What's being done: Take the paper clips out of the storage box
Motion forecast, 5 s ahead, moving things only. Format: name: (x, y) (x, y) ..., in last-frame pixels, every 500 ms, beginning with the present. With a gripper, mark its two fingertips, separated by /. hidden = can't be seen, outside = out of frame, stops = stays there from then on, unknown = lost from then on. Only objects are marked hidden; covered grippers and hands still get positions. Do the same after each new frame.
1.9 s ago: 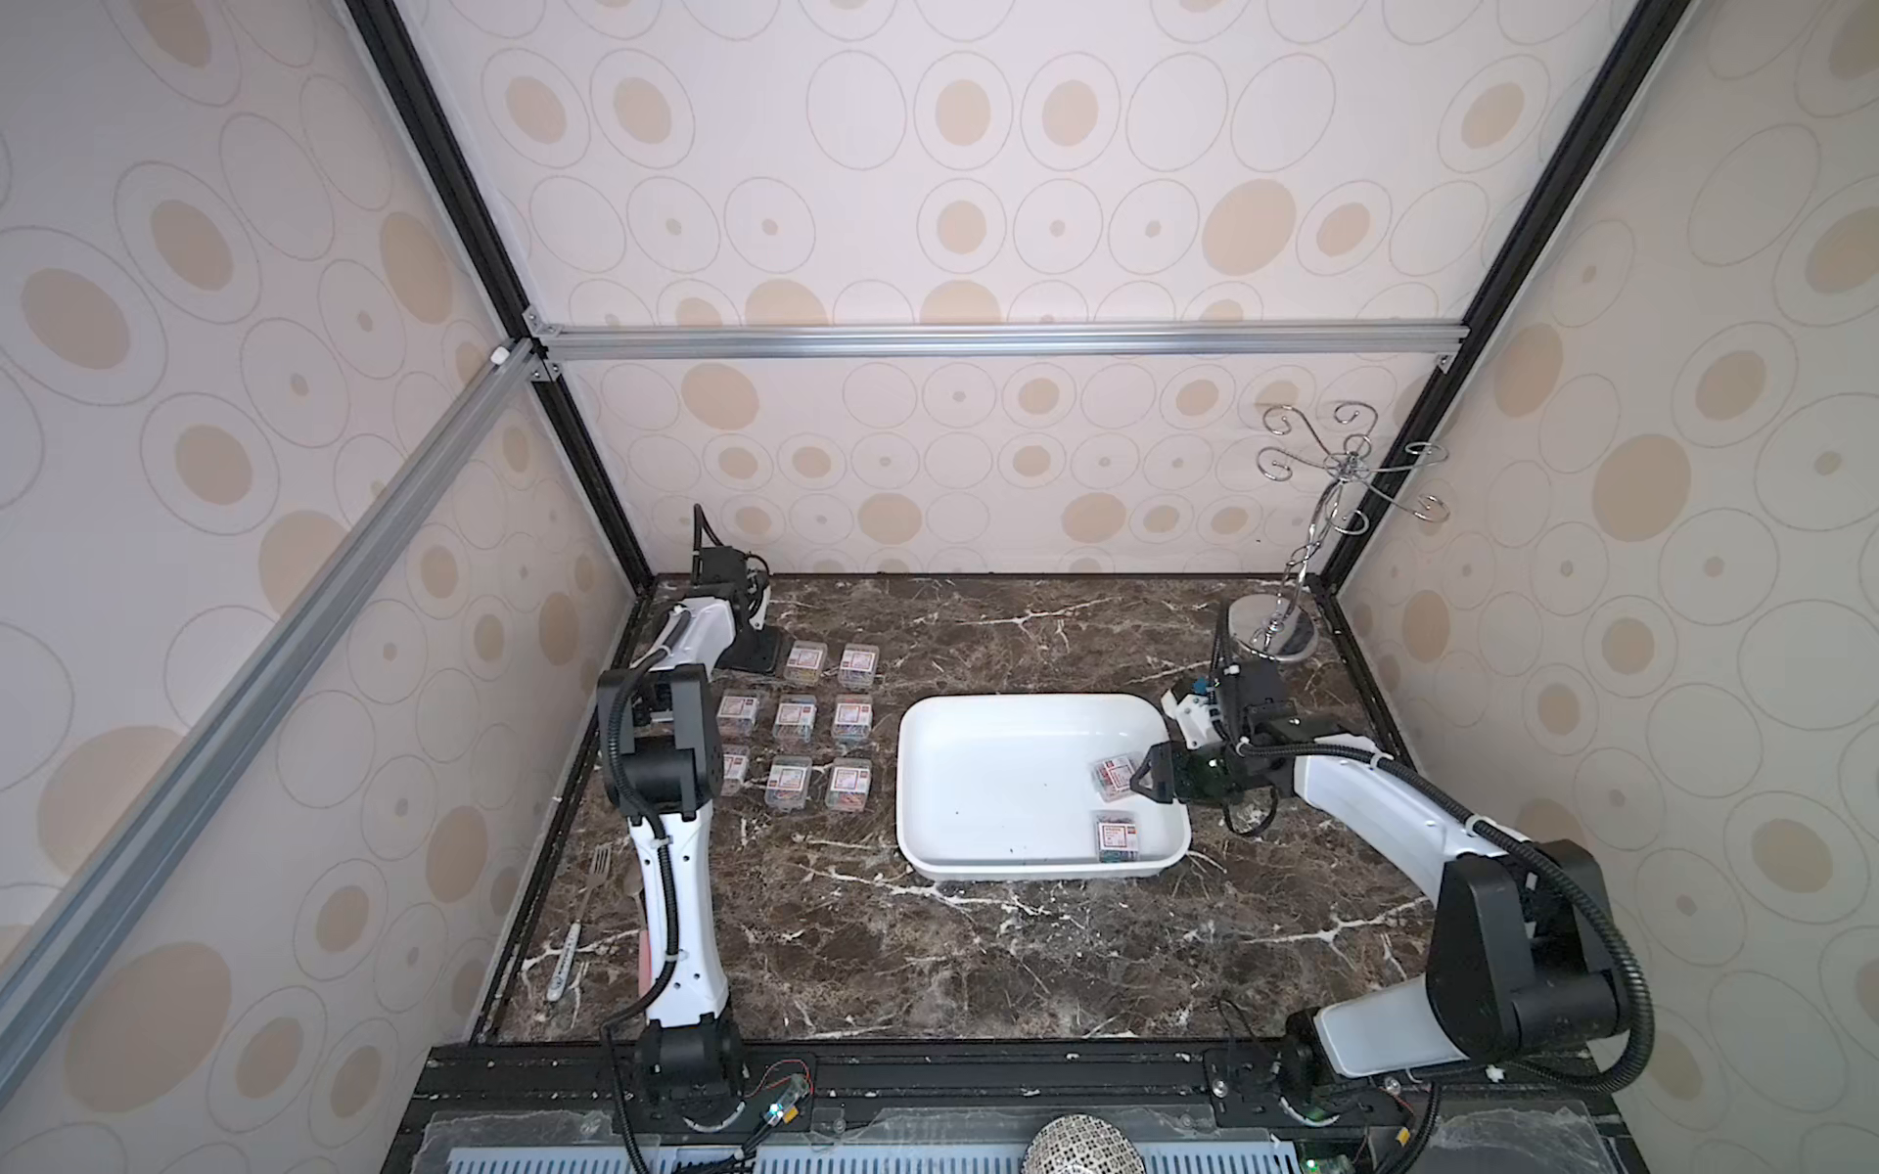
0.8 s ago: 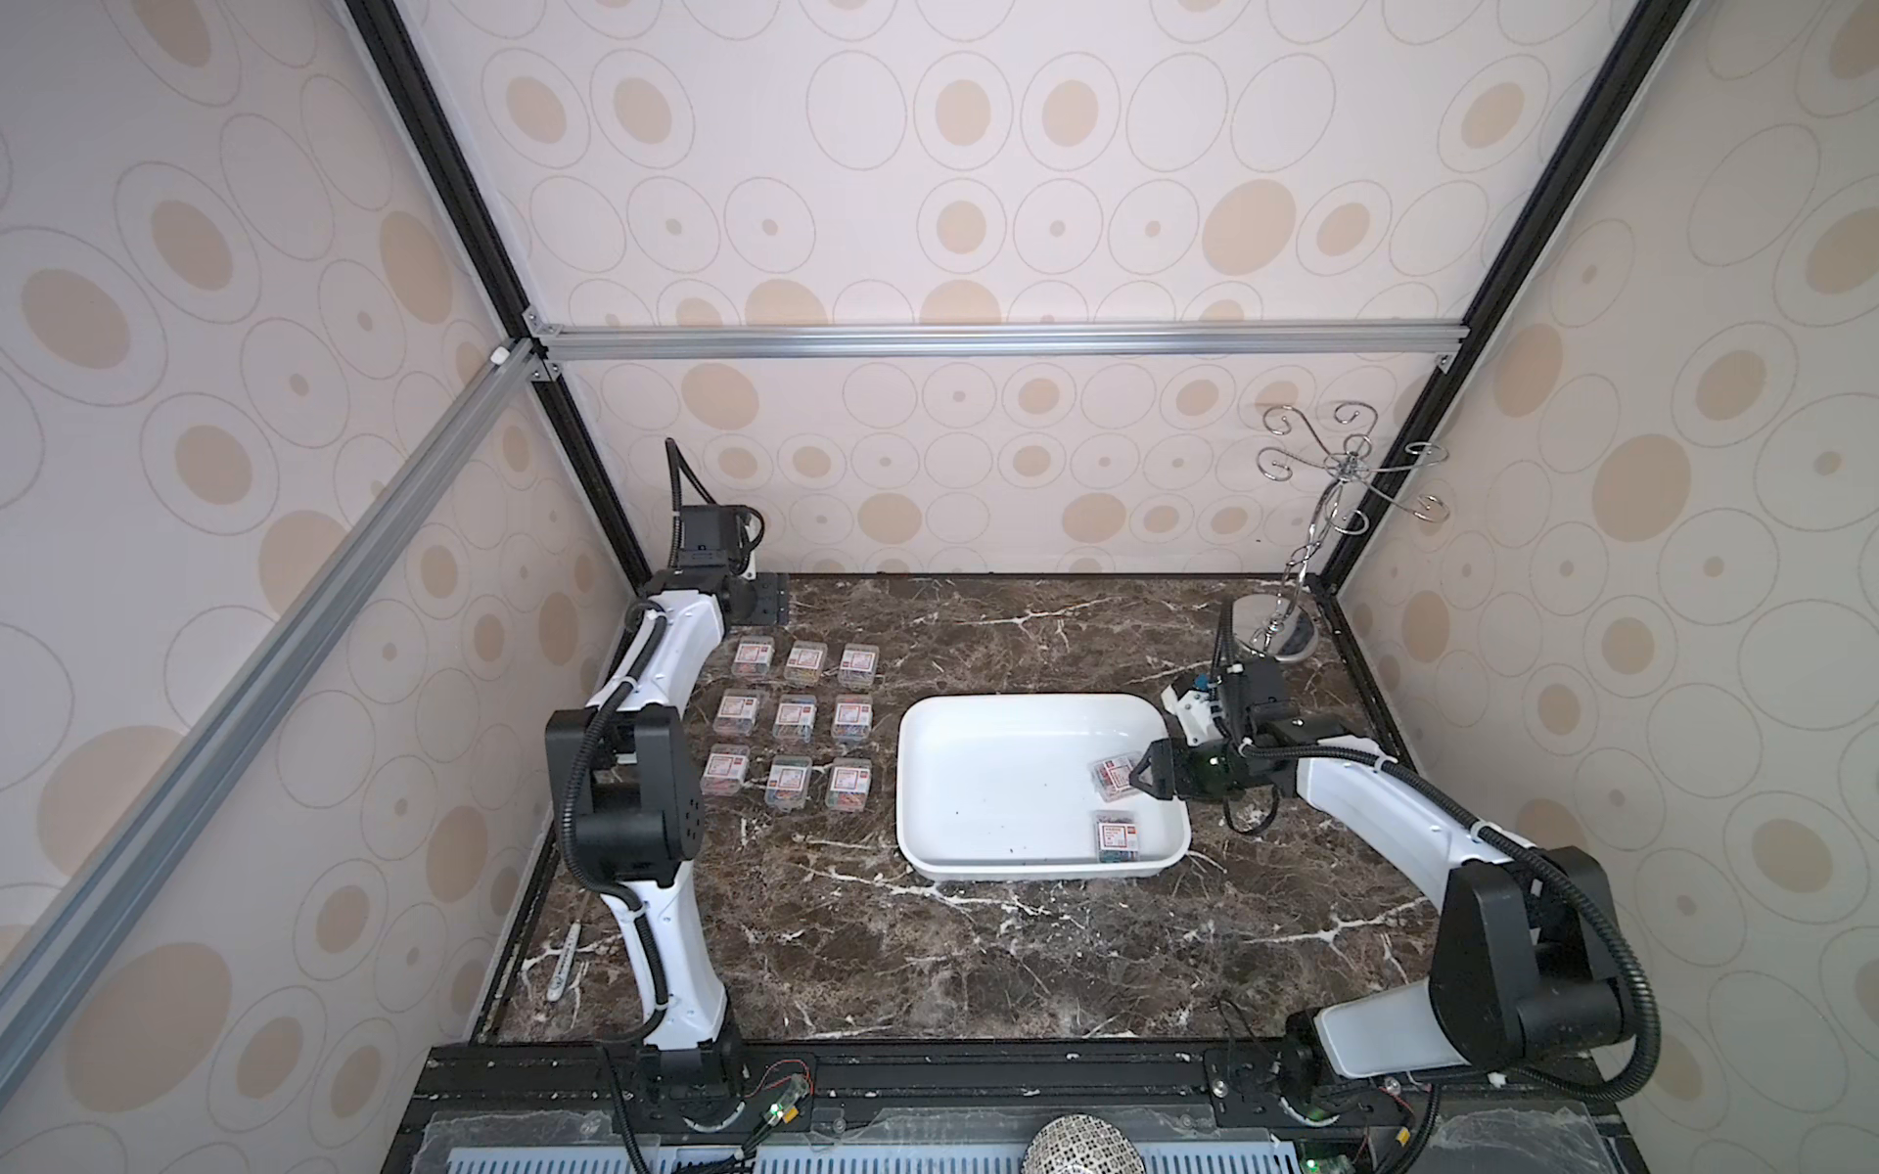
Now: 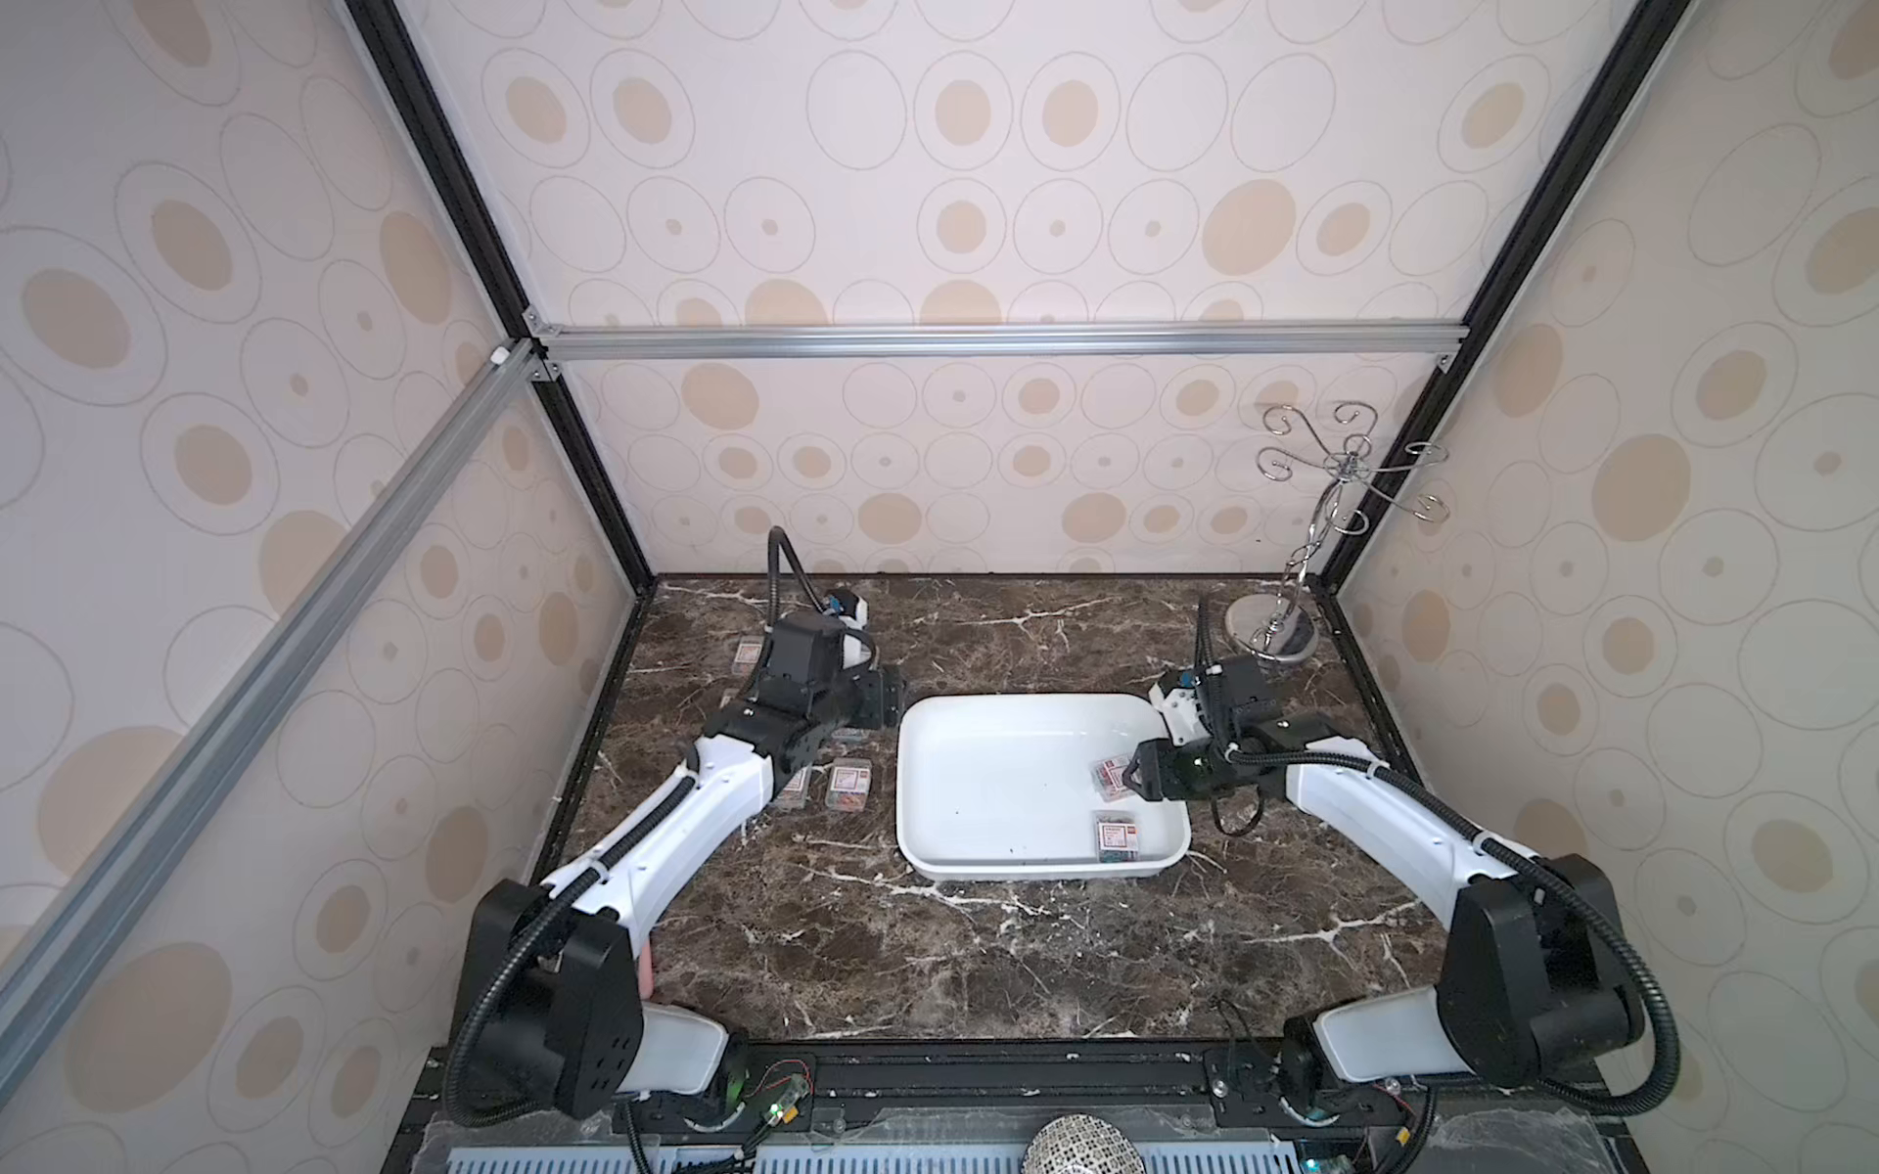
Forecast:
small clear paper clip box: (1113, 778) (1113, 778) (1117, 778) (1119, 778) (1109, 778) (1077, 784) (1051, 784) (1051, 784) (1048, 781) (1030, 778) hidden
left gripper: (887, 681)/(887, 719) (972, 725)/(960, 769) (976, 740)/(962, 784) (969, 748)/(956, 792) (964, 748)/(952, 795) (963, 748)/(951, 795) (963, 748)/(951, 795) (972, 754)/(957, 801) (989, 760)/(978, 807) (1022, 760)/(1010, 804) (1051, 757)/(1030, 795)
right gripper: (1124, 772)/(1127, 787) (1116, 760)/(1122, 790) (1101, 752)/(1107, 785) (1084, 744)/(1092, 781) (1073, 750)/(1080, 785) (1036, 766)/(1039, 798) (1013, 775)/(1013, 807) (1045, 748)/(1045, 778) (1042, 757)/(1039, 784) (1033, 763)/(1030, 784) (1113, 740)/(1116, 754)

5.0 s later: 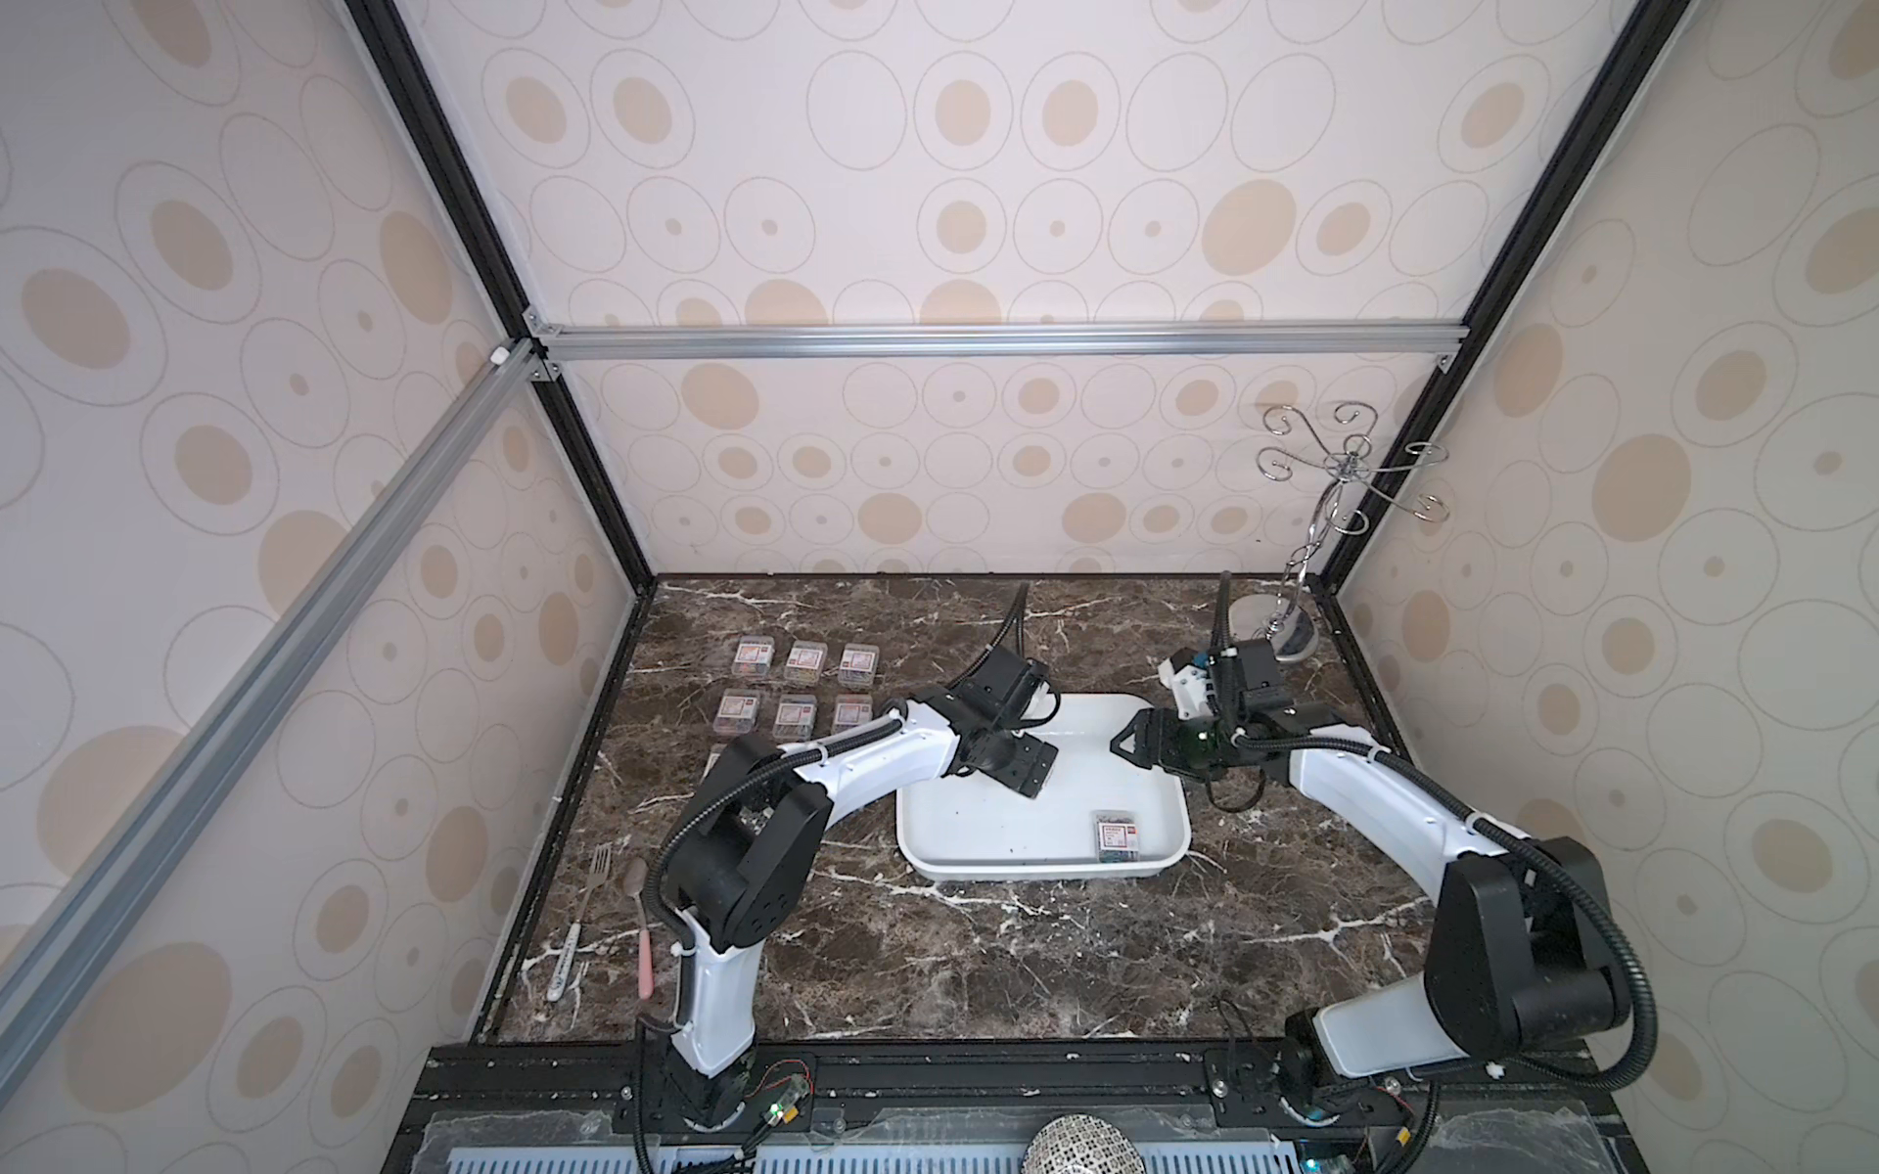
left gripper: (1051, 757)/(1030, 795) (1057, 760)/(1036, 795) (1054, 766)/(1033, 801) (1051, 766)/(1030, 798) (1048, 766)/(1030, 798) (1048, 740)/(1030, 769) (998, 681)/(983, 707) (936, 657)/(941, 675) (874, 634)/(898, 642) (833, 622)/(869, 625) (826, 626)/(861, 629)

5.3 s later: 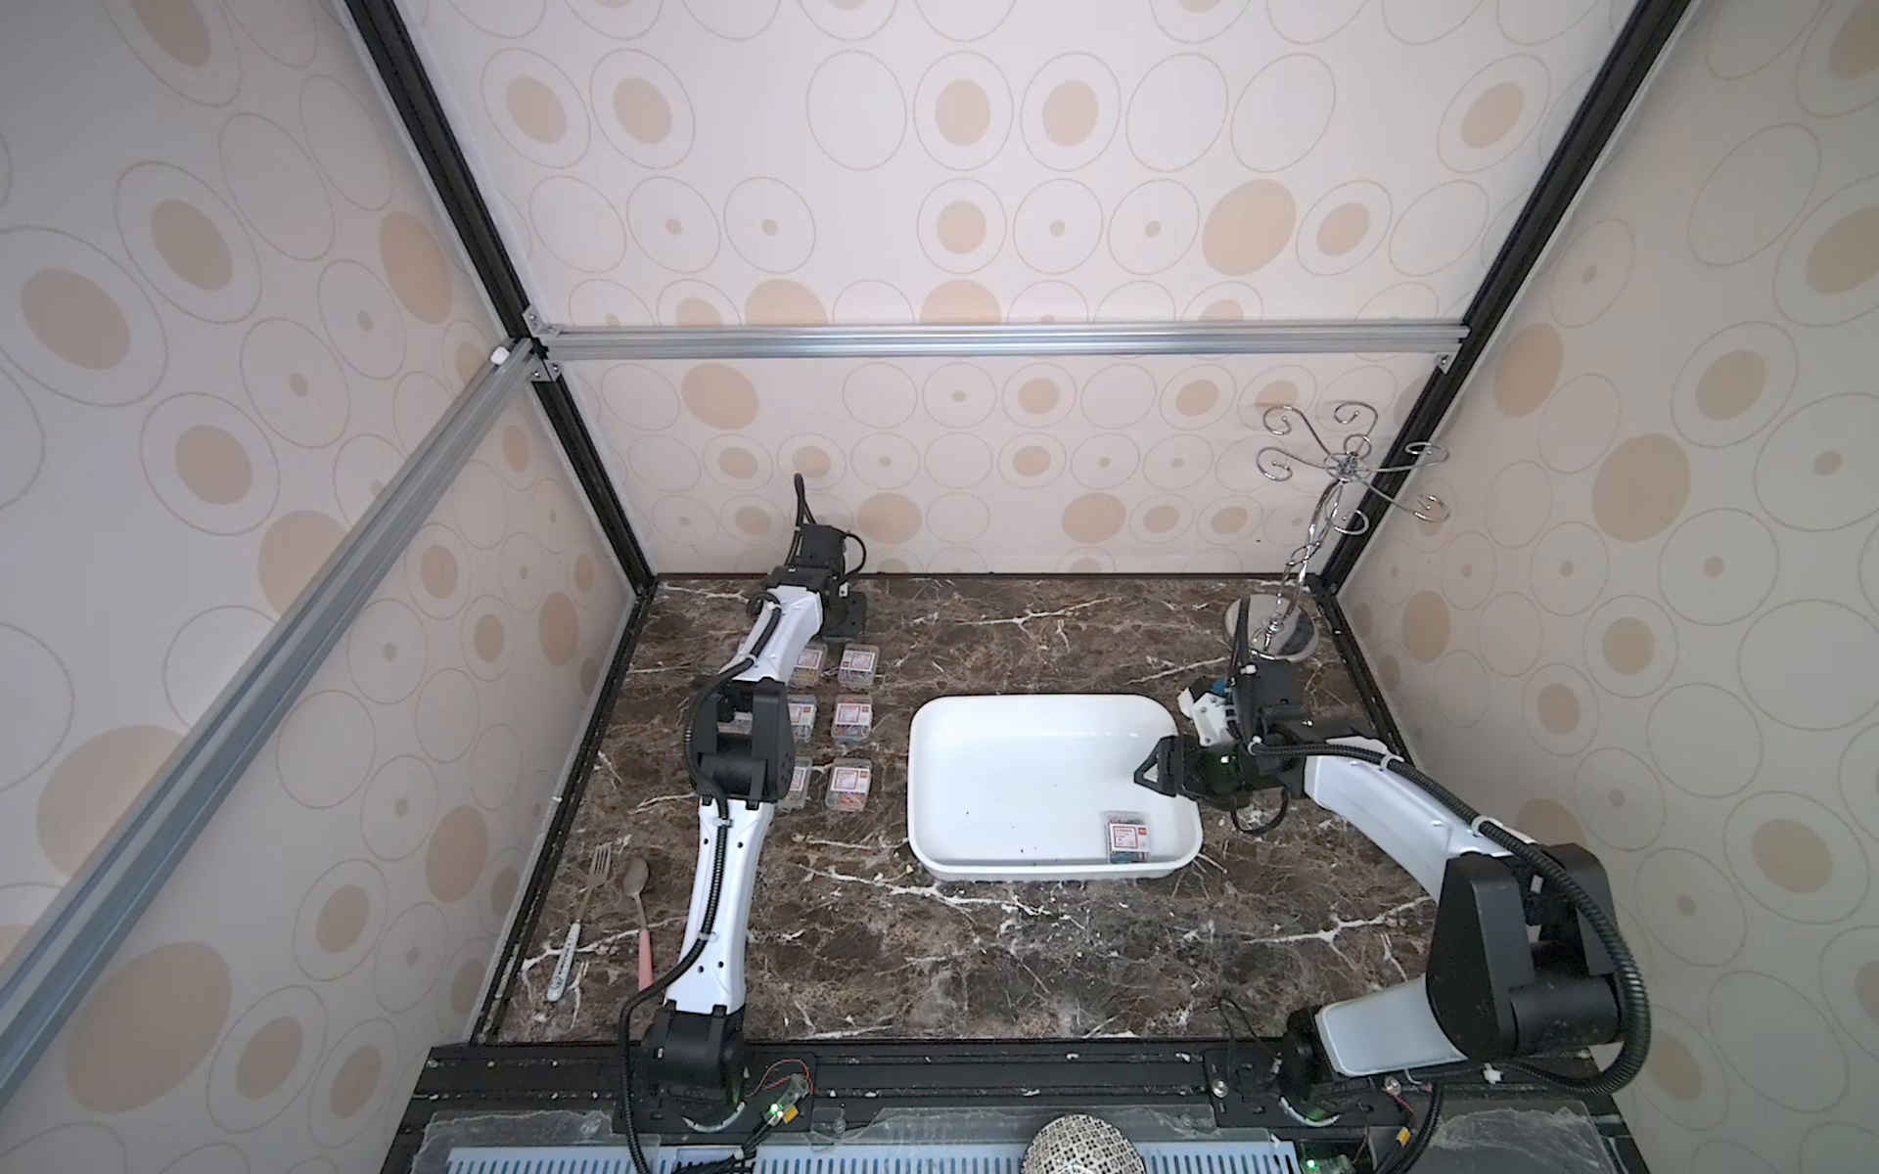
left gripper: (822, 628)/(857, 631) (816, 613)/(863, 616) (874, 648)/(897, 665) (931, 682)/(932, 714) (960, 703)/(951, 742) (970, 717)/(961, 757) (976, 728)/(967, 769) (963, 725)/(955, 770) (951, 723)/(942, 772) stops
right gripper: (1133, 769)/(1136, 784) (1133, 766)/(1136, 781) (1131, 773)/(1135, 789) (1128, 781)/(1134, 798) (1115, 792)/(1120, 810) (1093, 809)/(1097, 826) (1072, 814)/(1076, 831) (1053, 755)/(1065, 772) (1034, 696)/(1053, 713) (1030, 705)/(1046, 718) (1047, 693)/(1059, 703)

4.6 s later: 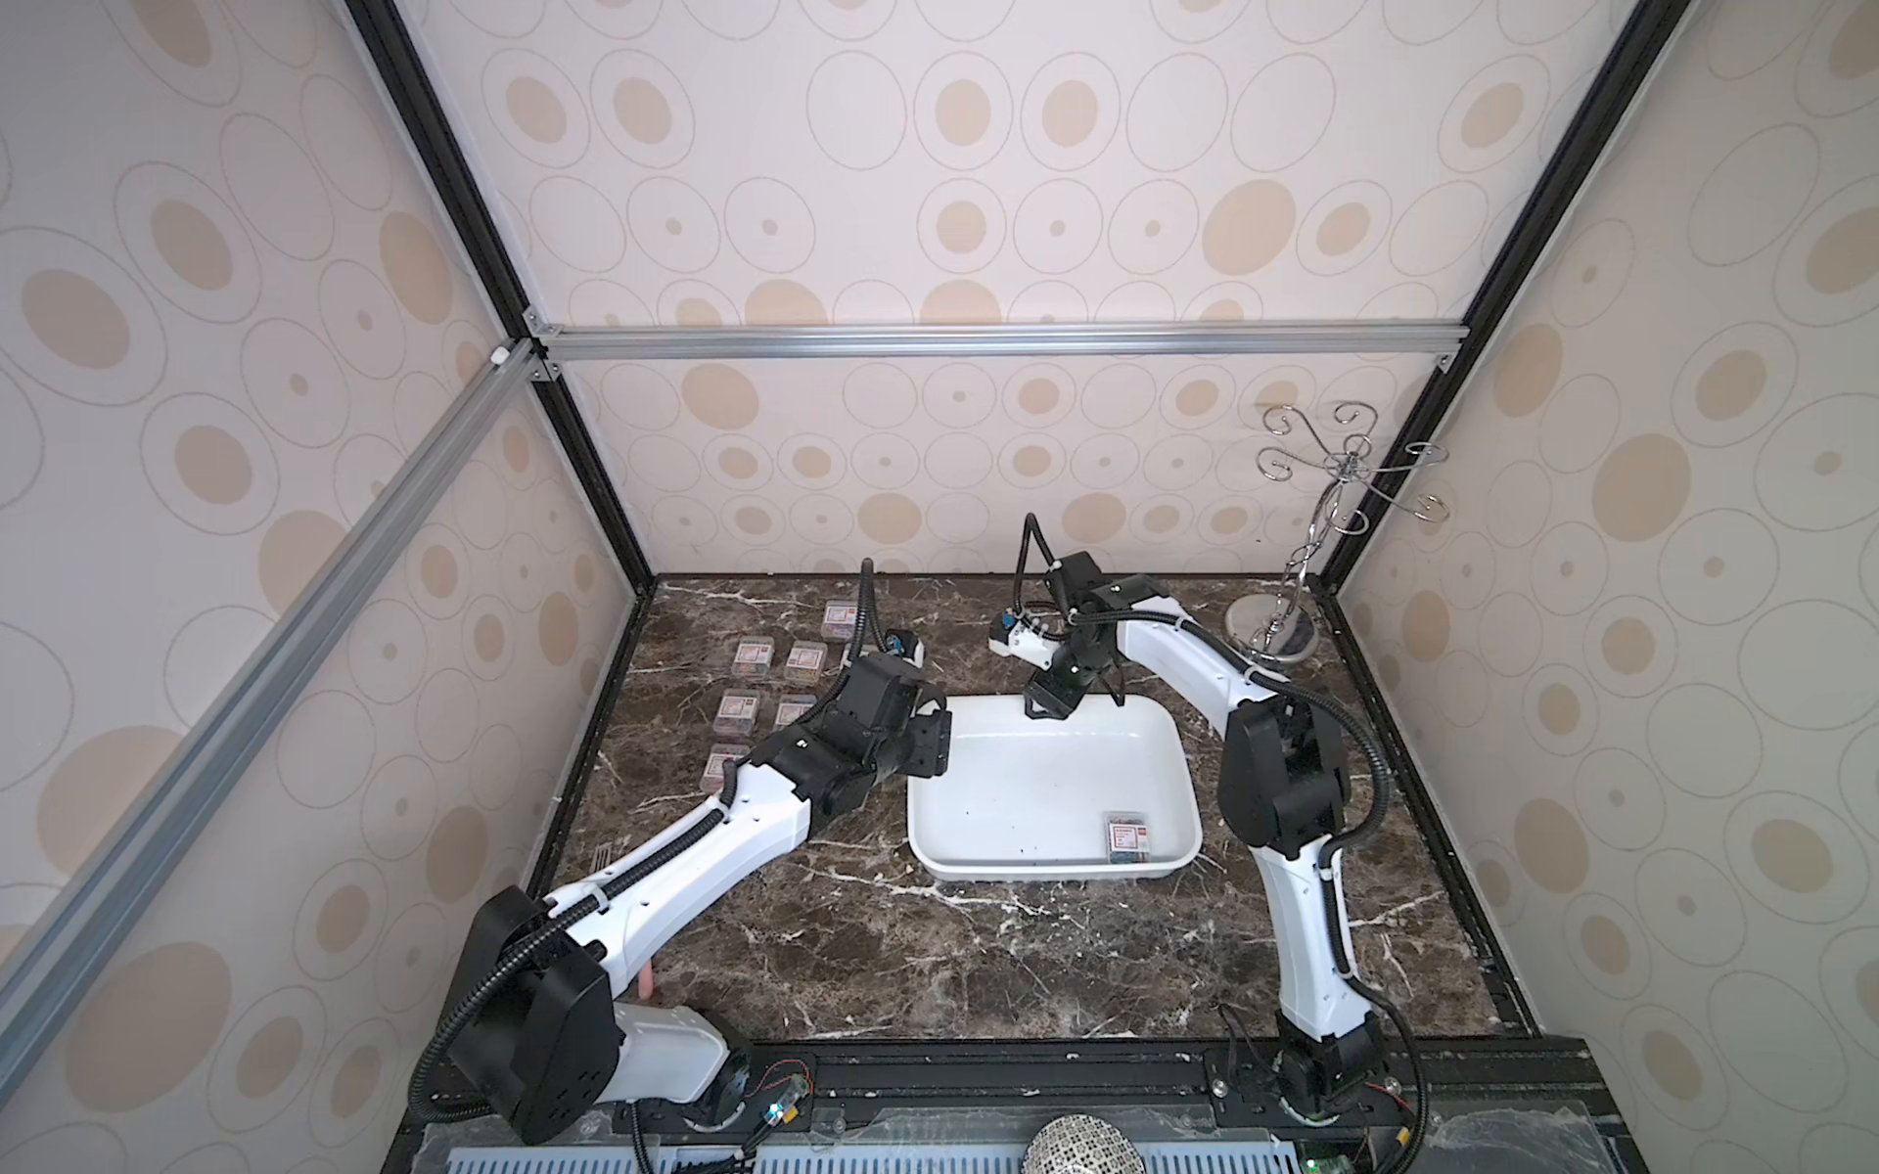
small clear paper clip box: (1127, 836) (1110, 834) (1056, 832) (1013, 832) (1015, 834) (1018, 836) (1014, 815) (1013, 796) stops
left gripper: (945, 725)/(936, 775) (943, 728)/(934, 778) (959, 731)/(948, 779) (991, 747)/(976, 792) (1048, 800)/(1021, 837) (1052, 831)/(1021, 862) (1049, 813)/(1016, 842) (1053, 791)/(1020, 820) (1047, 780)/(1017, 811) stops
right gripper: (1030, 707)/(1045, 719) (1051, 690)/(1063, 699) (1098, 717)/(1108, 725) (1138, 744)/(1146, 750) stops

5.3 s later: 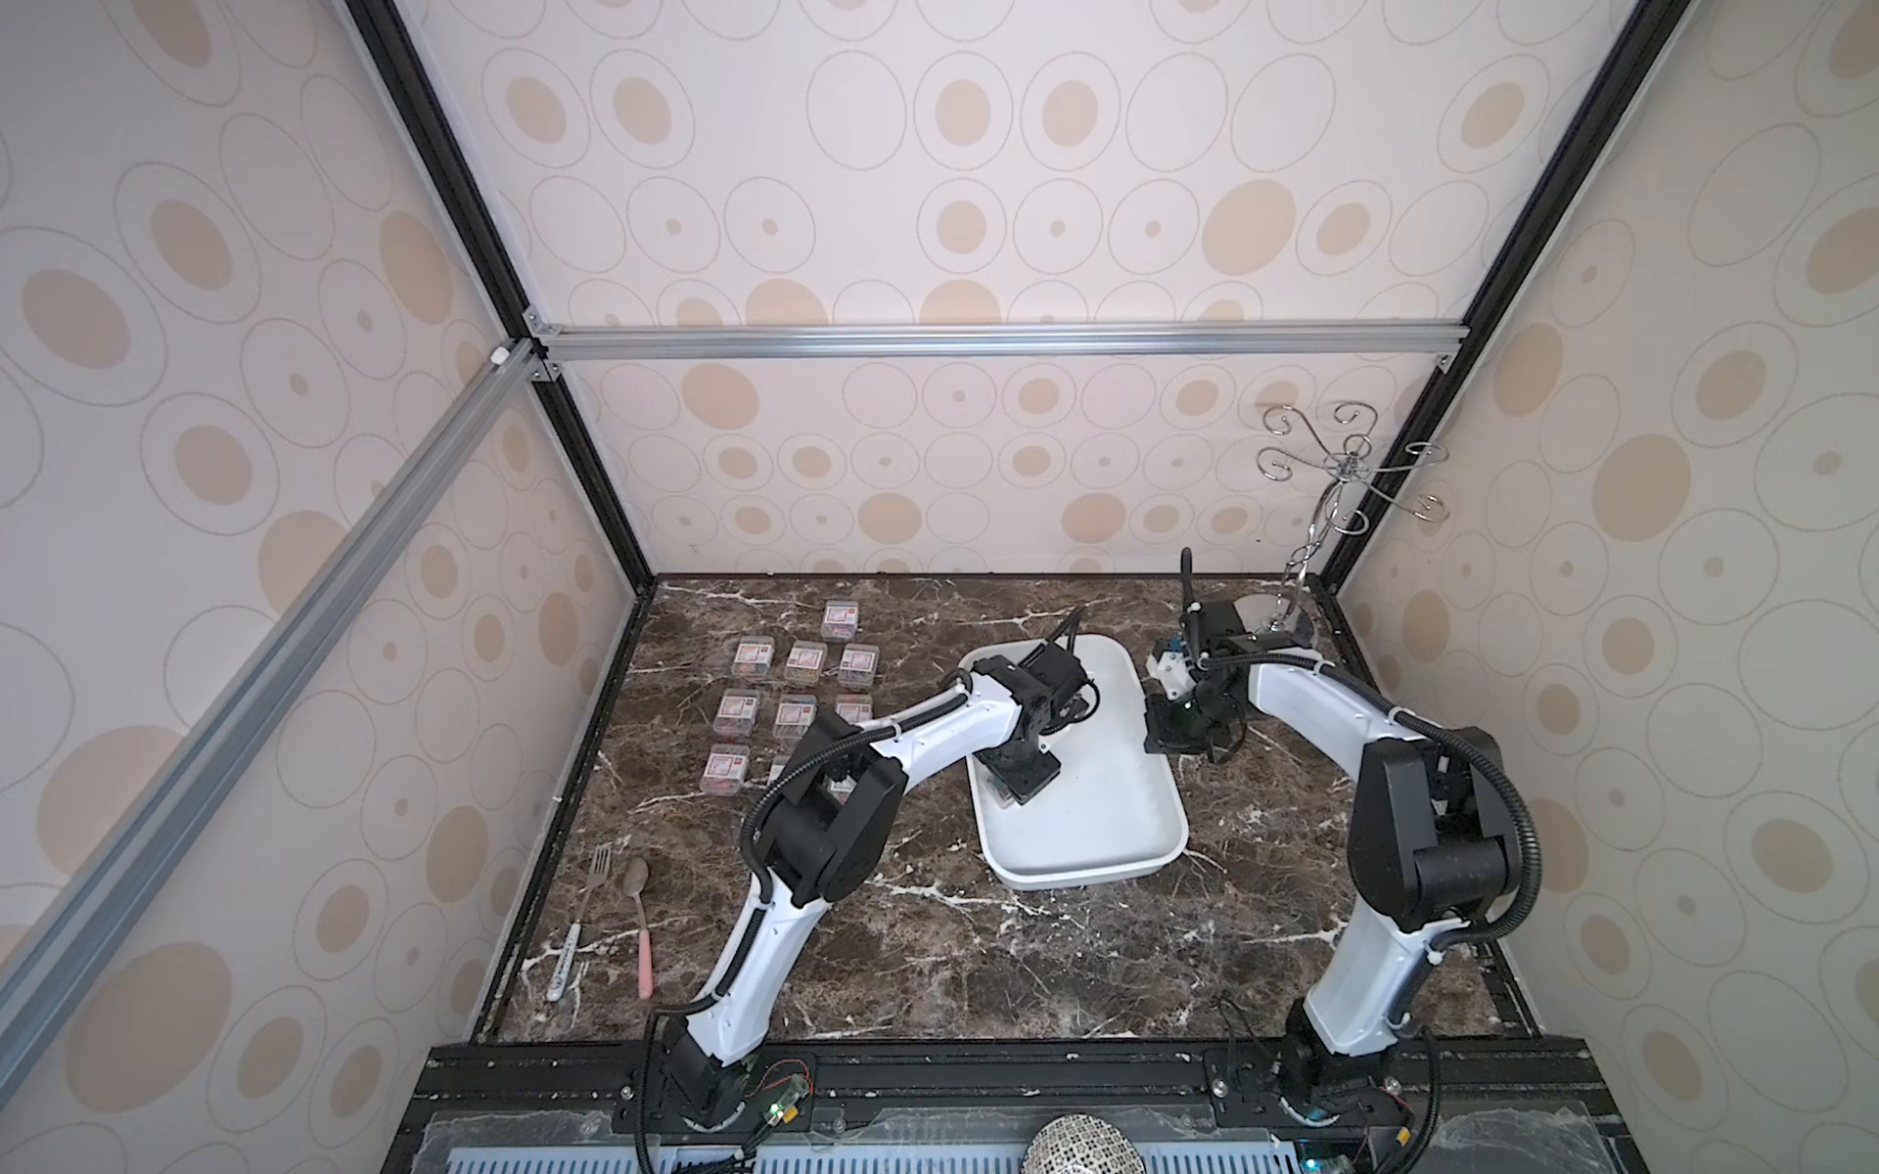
small clear paper clip box: (1013, 781) (1032, 734) (1026, 690) (969, 654) (930, 631) (912, 624) (901, 623) stops
left gripper: (1042, 772)/(1016, 801) (1061, 726)/(1038, 755) (1054, 683)/(1032, 711) (970, 647)/(987, 665) (915, 627)/(952, 638) (895, 621)/(933, 629) (884, 620)/(922, 626) (872, 622)/(913, 625) stops

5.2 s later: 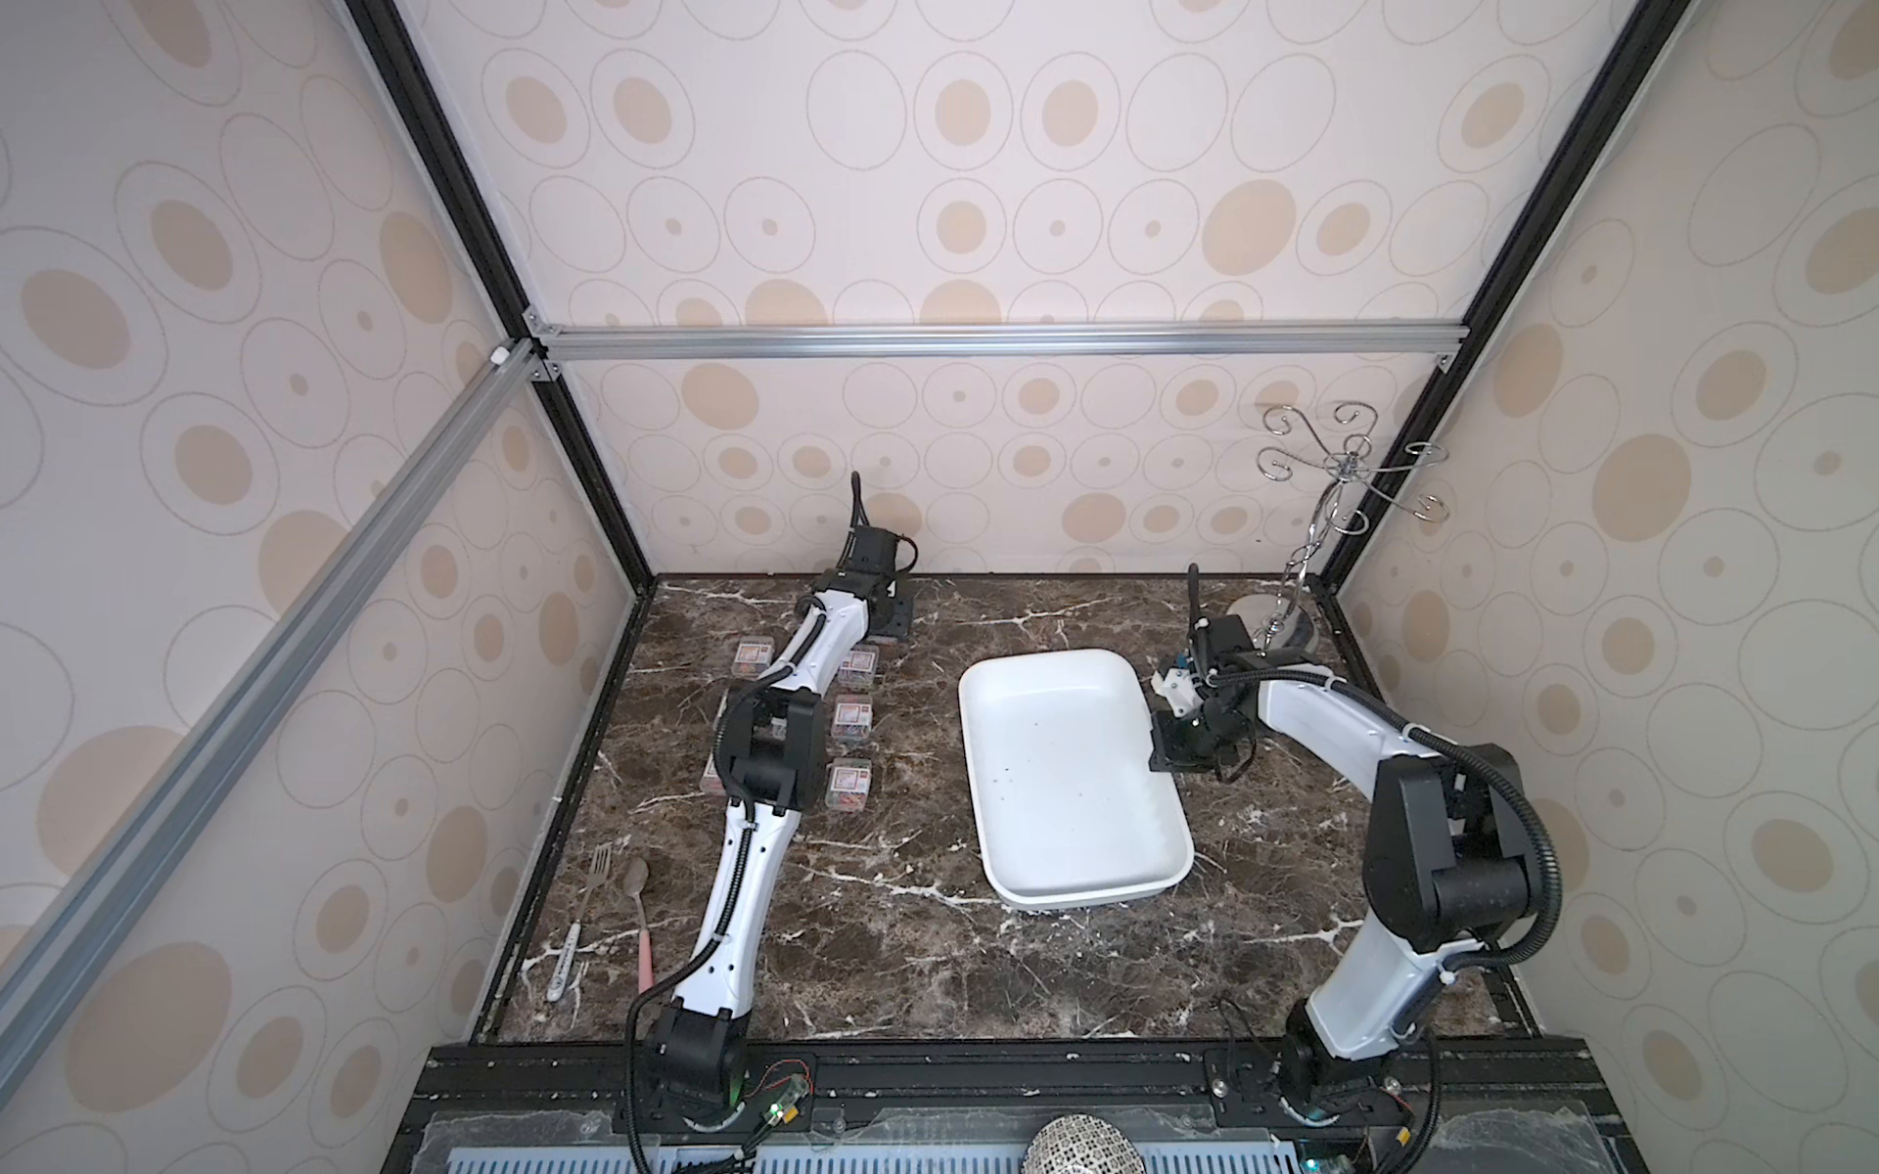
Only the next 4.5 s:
left gripper: (866, 625)/(907, 631) (852, 625)/(893, 631) (836, 625)/(874, 628) (832, 625)/(873, 628) (839, 625)/(884, 628) (839, 591)/(886, 593) (836, 530)/(882, 533) (872, 569)/(917, 572) (845, 627)/(893, 628) (716, 692)/(827, 688)
right gripper: (1151, 763)/(1160, 769) (1151, 763)/(1160, 769) (1151, 763)/(1160, 769) (1151, 763)/(1160, 769) (1151, 763)/(1160, 769) (1151, 753)/(1158, 765) (1155, 719)/(1161, 750) (1162, 700)/(1168, 738) (1171, 691)/(1177, 736) (1188, 676)/(1194, 723)

